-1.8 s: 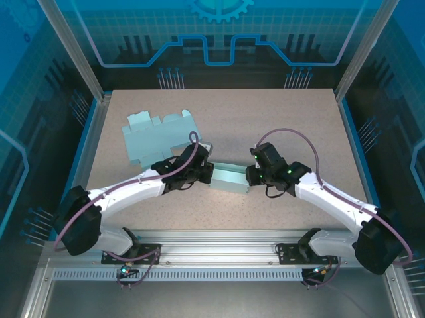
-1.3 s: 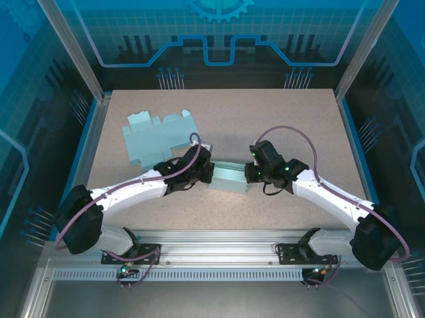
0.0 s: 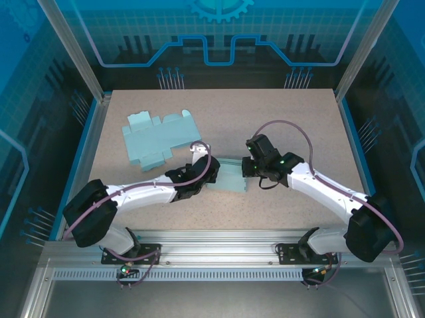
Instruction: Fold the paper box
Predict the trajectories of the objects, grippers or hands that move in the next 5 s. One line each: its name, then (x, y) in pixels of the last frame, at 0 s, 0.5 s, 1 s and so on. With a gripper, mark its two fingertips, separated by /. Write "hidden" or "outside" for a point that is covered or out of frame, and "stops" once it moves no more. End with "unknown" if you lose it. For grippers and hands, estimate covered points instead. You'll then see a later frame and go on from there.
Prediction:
light blue folded paper box: (226, 175) (231, 172) (236, 169) (237, 168) (237, 169) (237, 170) (236, 171) (235, 172) (234, 174) stops
robot's left gripper: (207, 165)/(208, 165) (211, 165)/(211, 165) (214, 165)/(214, 165) (215, 165)/(215, 165) (216, 166)/(216, 166) (216, 166)/(216, 166) (216, 166)/(216, 166) (213, 169)/(218, 169) (197, 163)/(220, 165) (200, 161)/(217, 160) (210, 164)/(220, 162)
robot's right gripper: (245, 166)/(246, 166) (251, 157)/(251, 156) (252, 156)/(253, 156) (255, 160)/(255, 160) (255, 161)/(255, 161) (255, 161)/(255, 161) (255, 162)/(255, 162) (254, 162)/(254, 162) (252, 164)/(252, 163) (251, 164)/(251, 164) (250, 168)/(255, 167)

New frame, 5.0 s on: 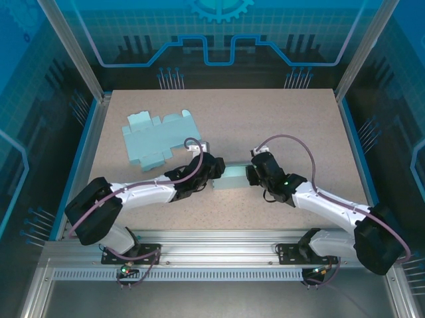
robot's left gripper: (210, 164)/(220, 162) (211, 162)/(219, 160) (211, 163)/(220, 161) (211, 166)/(220, 165) (210, 168)/(219, 166) (203, 174)/(215, 171) (203, 180)/(216, 177) (200, 182)/(215, 180) (205, 185)/(218, 183) (211, 186)/(219, 184) (215, 183)/(217, 183)
robot's right gripper: (250, 168)/(256, 167) (248, 172)/(262, 170) (245, 161)/(261, 161) (244, 166)/(255, 167) stops

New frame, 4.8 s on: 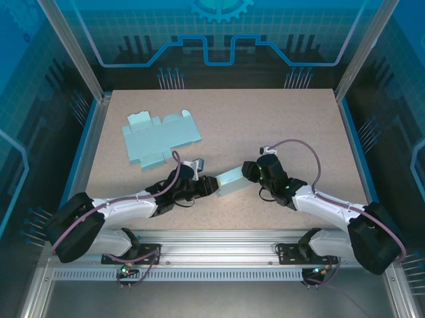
light blue folded paper box: (235, 180) (236, 180) (236, 181) (237, 180) (238, 178) (240, 176) (243, 173) (244, 171) stops
robot's left gripper: (215, 185)/(218, 184) (205, 185)/(212, 184) (210, 169)/(220, 177) (225, 177)/(231, 189) (230, 174)/(233, 182) (229, 171)/(231, 177) (233, 173)/(235, 179) (232, 172)/(234, 177) (232, 171)/(234, 177) (232, 170)/(234, 176) (230, 159)/(239, 181)
robot's right gripper: (246, 165)/(255, 166) (247, 165)/(255, 166) (246, 165)/(256, 167) (247, 167)/(256, 168) (248, 167)/(261, 169) (255, 167)/(267, 170) (253, 164)/(264, 167) (257, 161)/(266, 164) (257, 161)/(263, 163) (256, 160)/(259, 161) (263, 165)/(268, 167)

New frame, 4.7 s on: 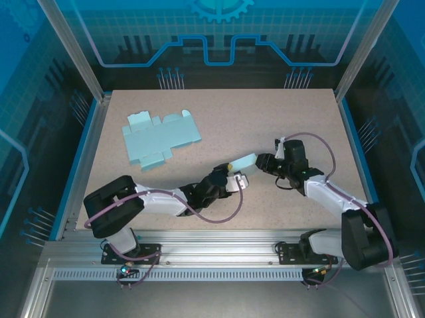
light blue folded paper box: (242, 168) (244, 170) (242, 172) (241, 172) (242, 167) (250, 152) (255, 142) stops
robot's left gripper: (230, 167)/(235, 179) (232, 160)/(239, 179) (226, 164)/(236, 187) (200, 167)/(218, 172) (218, 175)/(226, 176) (233, 155)/(239, 155) (229, 147)/(243, 146) (176, 129)/(195, 121) (136, 167)/(149, 151) (134, 172)/(142, 157) (132, 163)/(137, 153)
robot's right gripper: (257, 160)/(262, 162) (263, 167)/(269, 169) (265, 166)/(276, 169) (254, 177)/(269, 179) (251, 172)/(261, 172) (262, 144)/(270, 146) (261, 136)/(278, 138) (272, 139)/(295, 139) (280, 138)/(305, 138) (284, 138)/(310, 139) (286, 138)/(311, 138)

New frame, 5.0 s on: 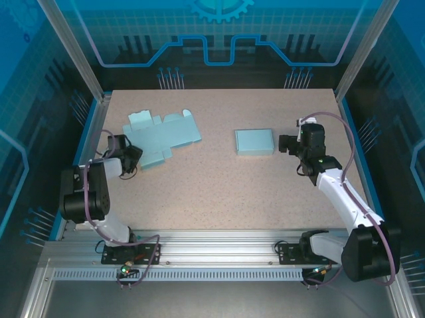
light blue flat box blank: (160, 136) (164, 136) (153, 115) (203, 133) (234, 147) (232, 153) (231, 154) (229, 154) (227, 158) (224, 164) (219, 164)
robot's left gripper: (132, 163)/(137, 153) (134, 151)/(134, 150) (148, 108)/(148, 108) (197, 120)/(198, 120) (210, 139)/(210, 140) (210, 144)/(211, 144) (204, 134)/(206, 138) (202, 111)/(211, 138) (217, 117)/(219, 136) (218, 122)/(218, 131) (216, 130)/(216, 133)
robot's right gripper: (286, 138)/(311, 138) (286, 138)/(311, 139) (280, 137)/(304, 138) (267, 135)/(288, 133) (253, 143)/(271, 129) (254, 144)/(263, 136) (259, 146)/(259, 146) (252, 151)/(252, 150) (249, 152)/(249, 152) (246, 154)/(246, 153) (244, 154)/(244, 153)

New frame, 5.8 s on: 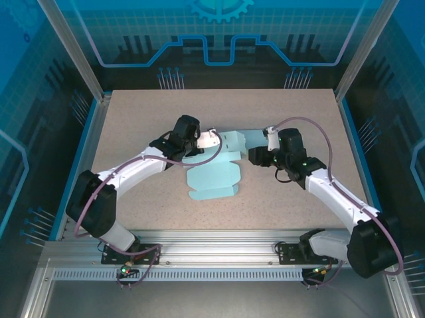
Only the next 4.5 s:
light blue flat box blank: (212, 164) (211, 170) (214, 171) (218, 172) (222, 172) (226, 171) stops
robot's left gripper: (199, 136)/(199, 137) (198, 142)/(199, 143) (205, 146)/(206, 146) (216, 140)/(216, 141) (221, 145)/(221, 145) stops
robot's right gripper: (250, 152)/(260, 150) (253, 163)/(257, 163) (244, 150)/(249, 151) (256, 145)/(269, 148) (268, 154)/(286, 160) (256, 153)/(272, 159) (240, 134)/(257, 138) (238, 145)/(254, 150) (235, 146)/(243, 149) (239, 147)/(249, 150)

